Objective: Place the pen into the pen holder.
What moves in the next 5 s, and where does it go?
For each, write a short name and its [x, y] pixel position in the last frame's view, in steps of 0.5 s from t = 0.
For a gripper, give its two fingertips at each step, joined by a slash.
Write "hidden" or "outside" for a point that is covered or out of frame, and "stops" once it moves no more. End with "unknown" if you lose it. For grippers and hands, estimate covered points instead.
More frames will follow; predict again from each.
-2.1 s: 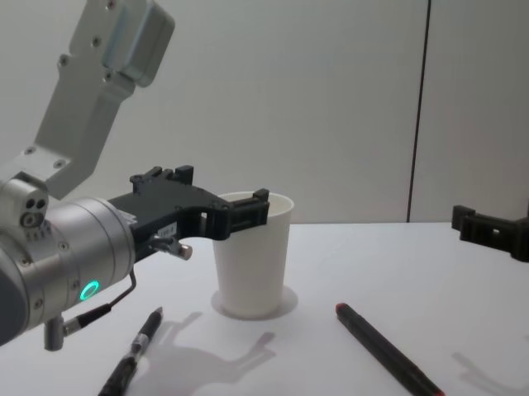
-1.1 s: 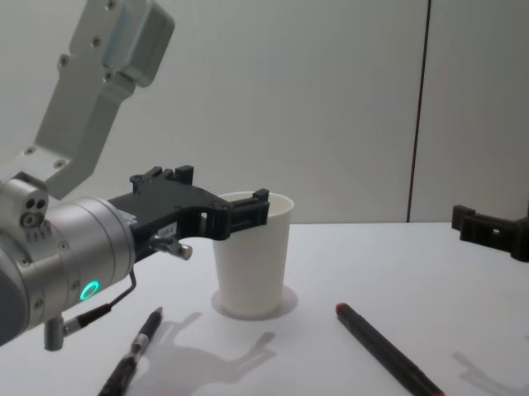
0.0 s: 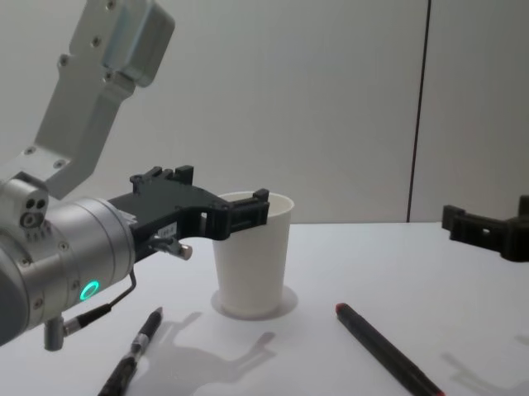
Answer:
black marker with red ends: [389, 352] [389, 352] [389, 352] [389, 352] [389, 352] [389, 352] [393, 353] [403, 355] [415, 343] [415, 292] [396, 221]
right gripper: [446, 215]/[523, 203] [411, 207]/[489, 198] [395, 228]/[476, 224] [376, 272]/[453, 271] [359, 313]/[431, 308] [355, 338]/[411, 330] [368, 347]/[397, 340] [387, 353]/[404, 346] [401, 340]/[417, 334] [400, 289]/[417, 282] [382, 219]/[400, 212]

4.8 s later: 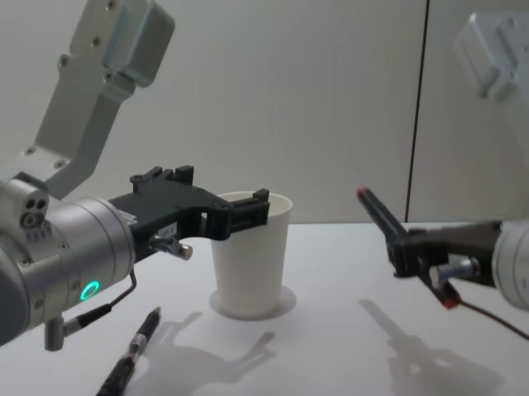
black marker with red ends: [406, 247] [381, 181] [357, 115] [336, 86] [314, 73] [290, 76] [272, 83] [260, 96] [249, 109] [239, 132] [242, 212]
right gripper: [392, 245]/[409, 238] [369, 181]/[387, 171] [345, 116]/[366, 104] [327, 89]/[347, 76] [307, 78]/[326, 66] [284, 82]/[302, 71] [266, 89]/[285, 79] [255, 102]/[273, 92] [243, 115]/[262, 106] [231, 131]/[251, 121] [214, 135]/[256, 121]

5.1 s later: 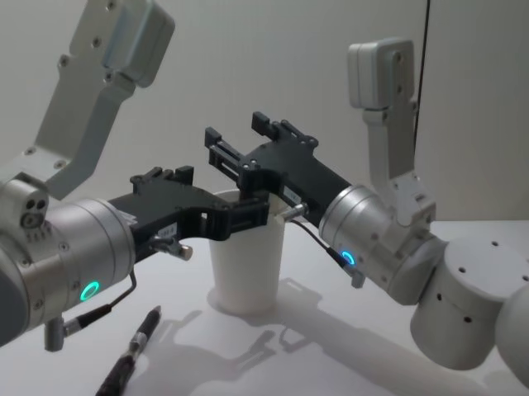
left gripper: [188, 172]/[264, 196] [188, 172]/[264, 196] [188, 172]/[264, 196] [188, 172]/[264, 196] [188, 172]/[264, 196] [188, 172]/[264, 196] [188, 172]/[264, 196] [188, 172]/[264, 196] [175, 186]/[251, 209] [139, 214]/[216, 234] [119, 254]/[193, 266]
right gripper: [210, 135]/[257, 120] [203, 130]/[267, 108] [218, 100]/[287, 78] [265, 77]/[342, 57] [343, 82]/[431, 70] [431, 105]/[527, 97] [472, 114]/[527, 111] [489, 118]/[527, 116] [494, 119]/[527, 117] stops

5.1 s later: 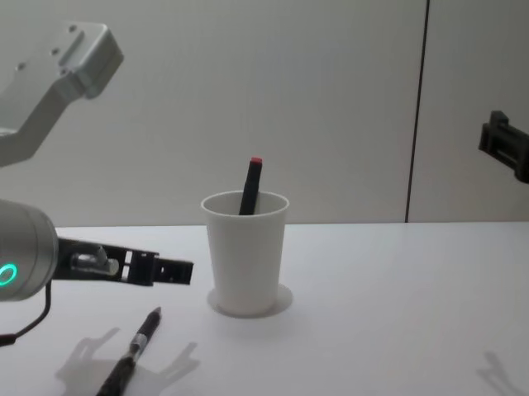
black ballpoint pen with silver tip: [131, 356] [131, 356] [131, 356] [134, 356] [133, 360] [129, 357] [127, 357] [127, 345] [120, 305] [103, 229] [104, 159]
left gripper: [116, 262]/[189, 273] [106, 294]/[185, 308] [85, 322]/[170, 342] [75, 342]/[157, 362] [85, 348]/[150, 365] [108, 357]/[144, 366] [122, 363]/[136, 367] [126, 352]/[133, 356] [120, 311]/[128, 315] [100, 237]/[109, 241] [99, 167]/[110, 171]

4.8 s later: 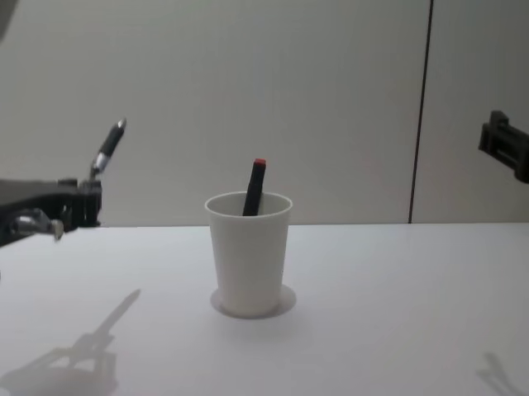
black ballpoint pen with silver tip: [91, 180] [124, 128] [156, 77] [205, 61] [265, 90] [289, 118] [295, 129] [296, 132] stops
left gripper: [88, 187]/[98, 191] [116, 136]/[129, 142] [143, 85]/[161, 93] [189, 66]/[209, 76] [245, 96]/[262, 111] [269, 121]/[284, 139] [275, 131]/[289, 150] [277, 134]/[290, 154] stops
right gripper: [496, 120]/[527, 117] [496, 120]/[527, 117] [496, 120]/[527, 117] [496, 120]/[527, 117] [496, 120]/[527, 117] [493, 120]/[527, 118] [460, 123]/[527, 120] [428, 119]/[517, 114] [400, 111]/[497, 104] [379, 92]/[478, 89] [360, 55]/[449, 72]

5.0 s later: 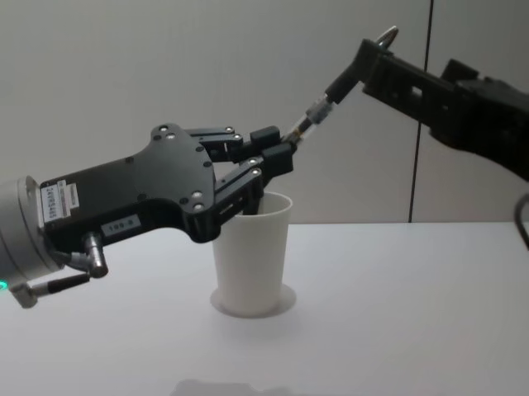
black ballpoint pen with silver tip: [298, 134] [298, 134] [298, 134] [298, 134] [306, 129] [317, 124] [322, 118] [324, 113] [334, 106] [349, 80] [339, 66]
left gripper: [278, 135]/[291, 156] [278, 135]/[291, 156] [278, 135]/[291, 156] [278, 135]/[291, 156] [277, 134]/[294, 158] [276, 131]/[299, 161] [272, 124]/[306, 172] [264, 117]/[312, 185] stops
right gripper: [360, 55]/[449, 72] [324, 61]/[408, 84] [305, 68]/[370, 89] [316, 78]/[344, 87] [320, 79]/[340, 86] [320, 79]/[342, 85] [321, 75]/[342, 81] [323, 69]/[345, 75] [330, 66]/[356, 67] [342, 46]/[368, 44] [329, 36]/[355, 33]

